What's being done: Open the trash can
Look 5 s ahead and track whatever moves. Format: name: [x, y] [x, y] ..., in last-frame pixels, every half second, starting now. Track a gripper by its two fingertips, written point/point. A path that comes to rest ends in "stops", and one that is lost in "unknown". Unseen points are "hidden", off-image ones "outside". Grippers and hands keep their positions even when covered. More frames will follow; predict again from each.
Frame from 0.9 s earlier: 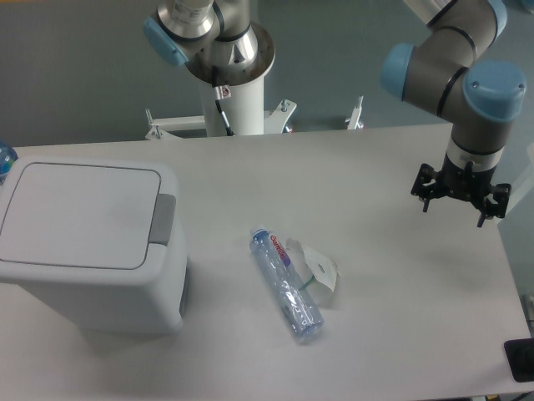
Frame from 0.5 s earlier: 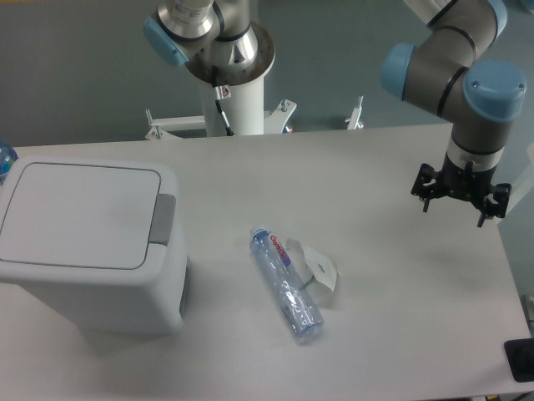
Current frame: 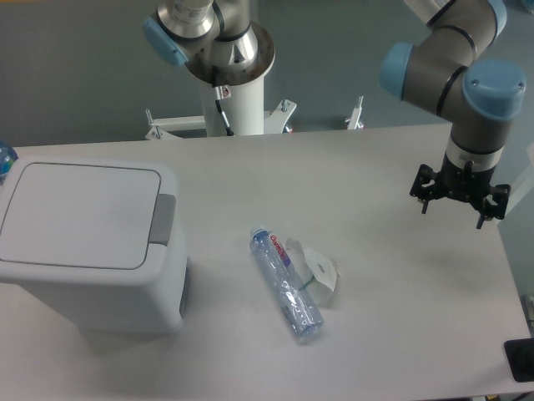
white trash can lid: [80, 216] [80, 216] [80, 216] [80, 216] [80, 216] [80, 216] [80, 216] [80, 216] [80, 216] [50, 203] [20, 190]
gripper: [479, 222]/[428, 209] [475, 222]/[424, 208] [450, 219]/[394, 215] [404, 212]/[345, 212] [308, 215]/[246, 203] [255, 230]/[194, 212] [241, 244]/[181, 225] [236, 248]/[178, 228] [229, 247]/[170, 228] stops

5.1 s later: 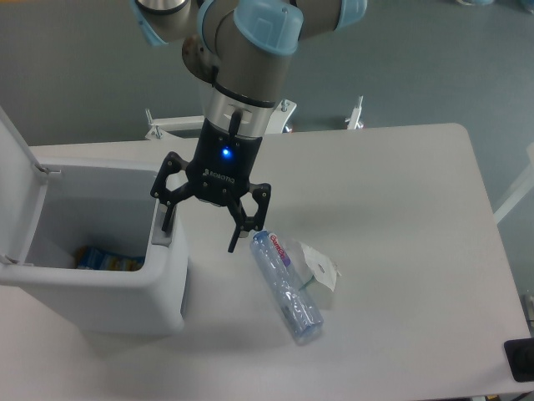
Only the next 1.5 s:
gripper: [231, 247]/[172, 228] [249, 254]/[188, 236] [342, 252]/[283, 246] [455, 242]/[400, 237]

